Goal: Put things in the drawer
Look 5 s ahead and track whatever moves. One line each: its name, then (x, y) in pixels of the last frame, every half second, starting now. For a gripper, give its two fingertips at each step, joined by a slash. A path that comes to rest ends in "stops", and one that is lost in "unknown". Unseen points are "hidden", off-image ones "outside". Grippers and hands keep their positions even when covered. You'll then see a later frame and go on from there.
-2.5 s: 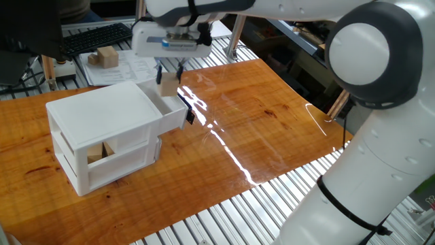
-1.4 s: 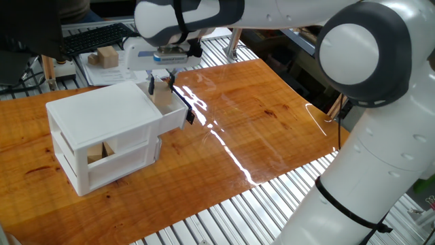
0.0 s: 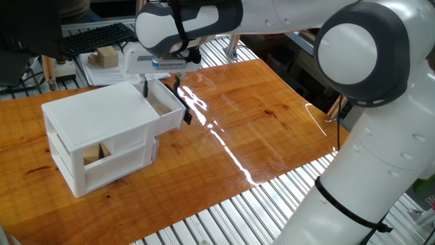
gripper: (167, 95)/(153, 96) (169, 94)/(151, 96) (179, 89)/(151, 92) (189, 82)/(163, 85) (194, 79)/(169, 83) (195, 78)/(172, 83) (196, 78)/(173, 83) (196, 78)/(173, 83) (196, 78)/(173, 83) (183, 82)/(183, 82) (179, 86)/(179, 86)

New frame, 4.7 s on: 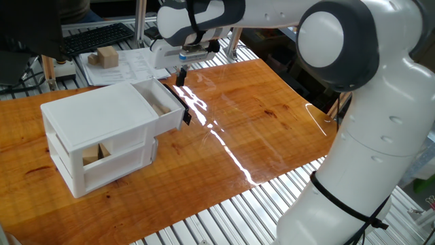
white drawer with black handle: (136, 116) (136, 116) (136, 116) (136, 116) (136, 117) (134, 117) (131, 119) (125, 121) (121, 122) (116, 124) (111, 126)
gripper: (181, 84)/(181, 84) (178, 86)/(178, 86) (177, 88)/(177, 88) (176, 89)/(176, 89) (173, 92)/(173, 92) (171, 93)/(171, 93) (169, 94)/(169, 94) (165, 97)/(165, 97) (161, 100)/(161, 100) (157, 104)/(157, 104) (155, 106)/(155, 106)

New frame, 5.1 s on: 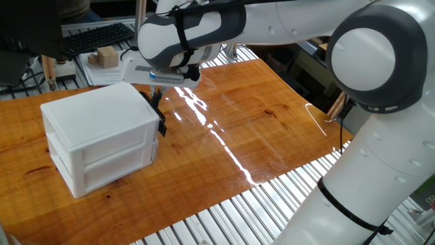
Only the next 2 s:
gripper: (154, 107)/(154, 107) (152, 108)/(152, 108) (152, 105)/(152, 105) (157, 100)/(157, 100) (174, 89)/(174, 89)

